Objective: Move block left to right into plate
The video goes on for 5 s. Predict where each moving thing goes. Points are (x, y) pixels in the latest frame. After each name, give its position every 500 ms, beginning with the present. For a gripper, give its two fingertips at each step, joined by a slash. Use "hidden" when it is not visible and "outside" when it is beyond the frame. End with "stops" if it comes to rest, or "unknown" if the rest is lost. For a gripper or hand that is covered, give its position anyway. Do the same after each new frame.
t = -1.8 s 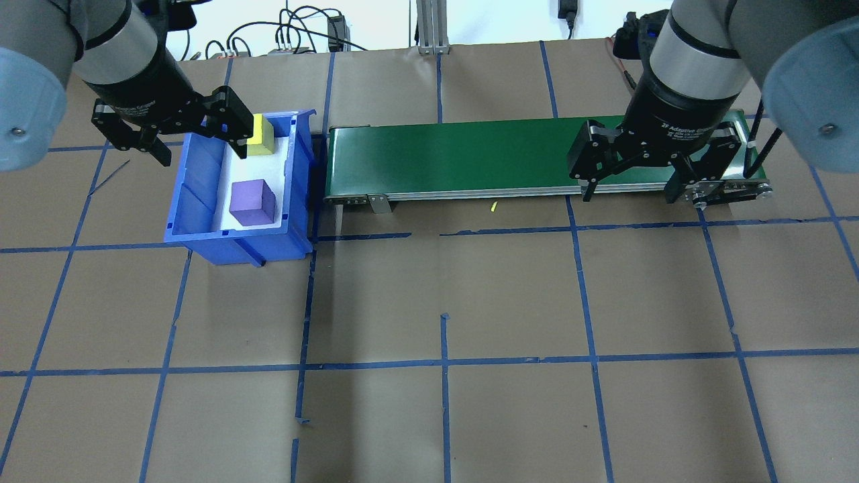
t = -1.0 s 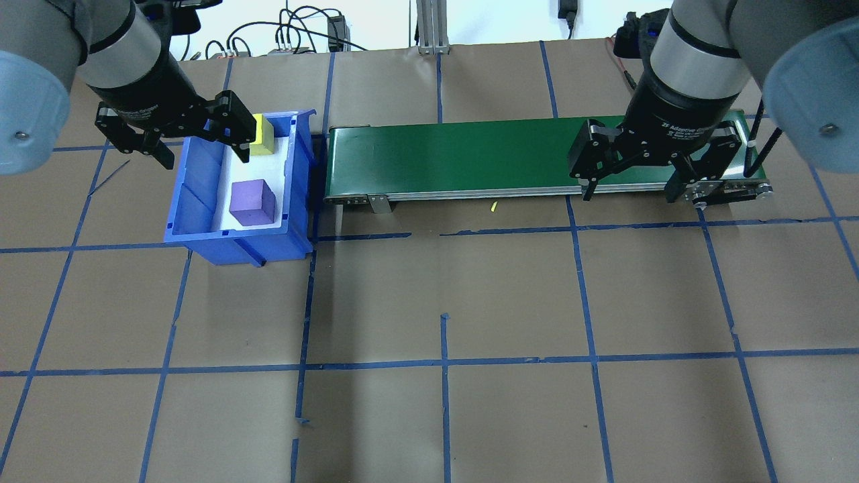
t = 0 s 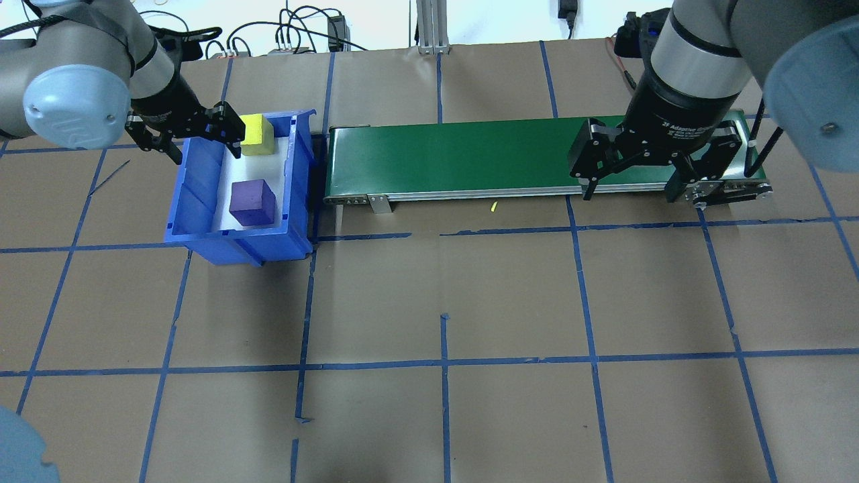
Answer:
purple block: (252, 203) (252, 203) (252, 203) (252, 203) (242, 188) (228, 167) (250, 138) (311, 135) (345, 139) (362, 141) (378, 142)
robot's left gripper: (181, 159)/(236, 154) (202, 177)/(251, 171) (212, 193)/(260, 187) (233, 204)/(268, 199) (245, 207)/(258, 206) (223, 174)/(237, 172) (236, 139)/(251, 137) (308, 138)/(325, 137) (333, 138)/(361, 136) (325, 142)/(373, 139) (298, 119)/(350, 115)
robot's right gripper: (587, 194)/(665, 196) (588, 193)/(666, 196) (589, 191)/(667, 194) (593, 190)/(671, 192) (599, 189)/(677, 192) (597, 186)/(674, 189) (599, 183)/(677, 187) (600, 183)/(678, 186) (600, 184)/(677, 187) (587, 174)/(657, 177) (565, 147)/(623, 150)

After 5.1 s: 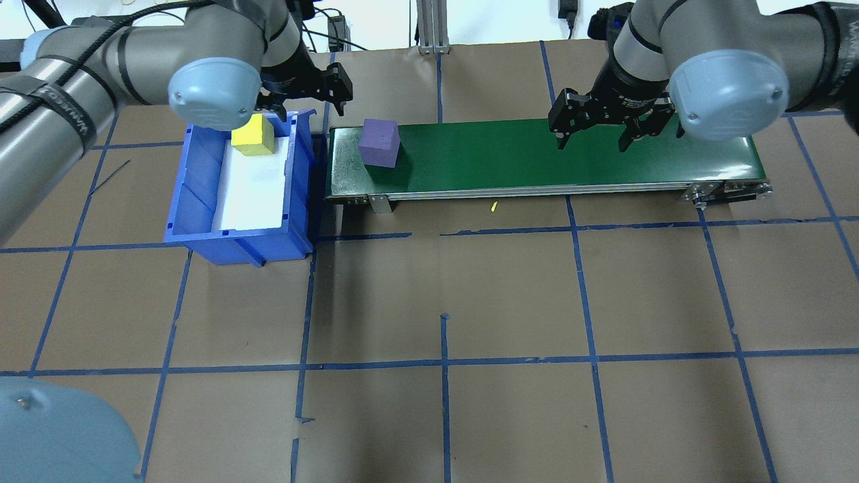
purple block: (380, 142) (397, 141) (413, 141) (429, 141) (449, 140) (467, 140) (483, 139) (500, 138) (521, 137) (539, 137) (554, 137)
yellow block: (252, 134) (252, 134) (252, 134) (252, 134) (252, 134) (248, 129) (238, 116) (250, 113) (301, 125) (341, 141) (352, 150)
robot's left gripper: (290, 117)/(342, 112) (226, 113)/(278, 101) (213, 116)/(262, 106) (222, 124)/(267, 117) (235, 133)/(270, 128) (245, 133)/(262, 132) (226, 112)/(245, 111) (229, 113)/(249, 110) (293, 119)/(313, 116) (333, 138)/(353, 135) (345, 150)/(364, 148)
robot's right gripper: (562, 145)/(619, 148) (543, 117)/(595, 123) (527, 114)/(575, 122) (518, 114)/(564, 123) (518, 114)/(563, 124) (518, 116)/(564, 126) (518, 117)/(564, 129) (519, 117)/(564, 130) (519, 118)/(564, 131) (520, 122)/(564, 134) (547, 139)/(557, 141)

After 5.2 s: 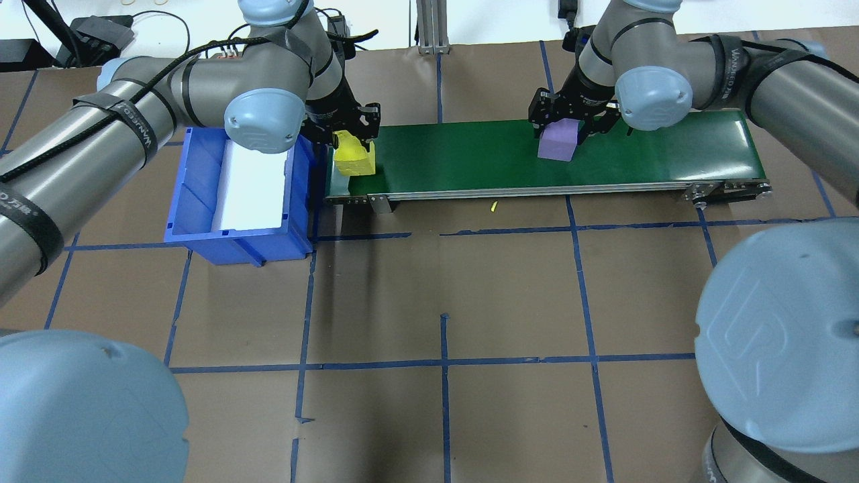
purple block: (558, 137) (665, 123) (805, 154) hidden hidden hidden hidden hidden hidden hidden hidden
yellow block: (354, 153) (360, 157) (378, 155) (396, 154) (413, 154) (431, 153) (450, 153) (467, 152) (485, 152) (502, 151) (520, 149)
robot's left gripper: (344, 152)/(367, 150) (332, 151)/(377, 146) (317, 137)/(369, 132) (242, 135)/(303, 128) (157, 148)/(230, 141) (154, 160)/(229, 153) (145, 157)/(221, 152) (146, 158)/(222, 152) (141, 162)/(216, 155) stops
robot's right gripper: (560, 137)/(569, 138) (648, 120)/(659, 121) outside outside outside outside outside (809, 195)/outside (664, 161)/(719, 165) (569, 149)/(620, 161) (556, 133)/(606, 148)

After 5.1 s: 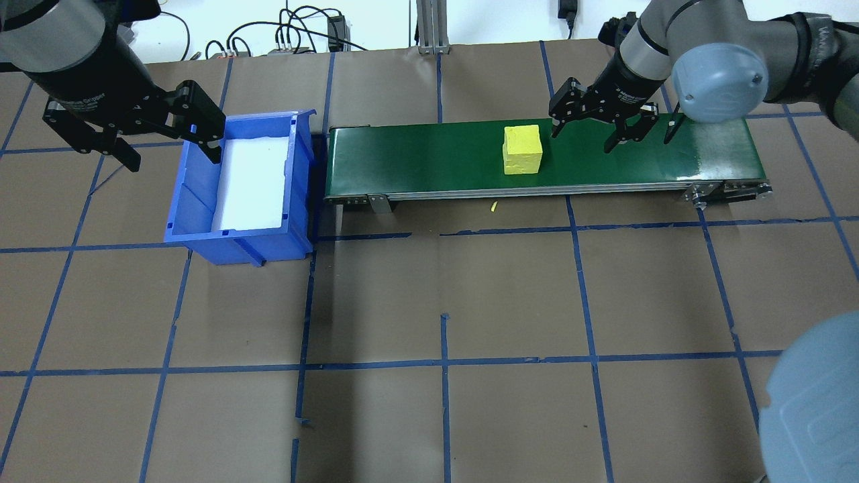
yellow block: (522, 149) (542, 149) (560, 149) (588, 144) (627, 136) (798, 172) hidden hidden hidden hidden hidden
robot's right gripper: (555, 134)/(604, 149) (546, 135)/(594, 152) (544, 142)/(590, 158) (567, 157)/(574, 159) (611, 147)/(616, 146) (802, 168)/(808, 166) outside outside outside outside outside

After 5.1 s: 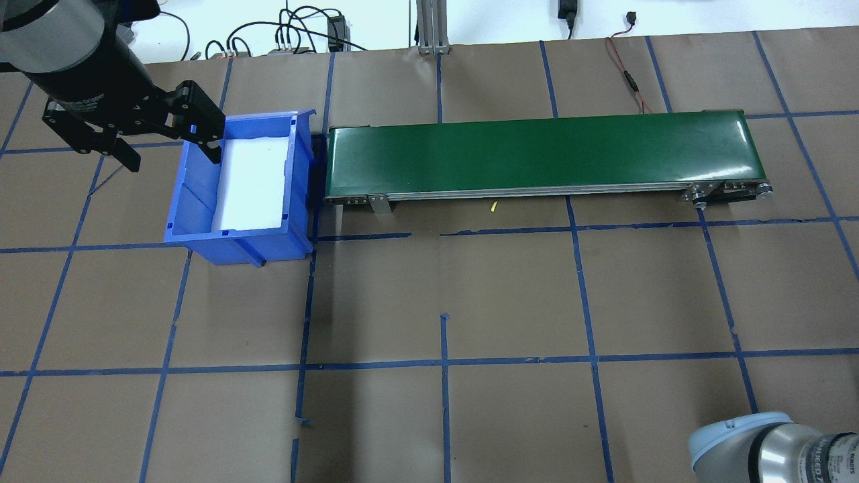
robot's right gripper: outside outside outside outside (759, 212)/(817, 203) (677, 191)/(736, 184) (644, 171)/(709, 162) (607, 173)/(676, 161) (579, 183)/(646, 171) stops

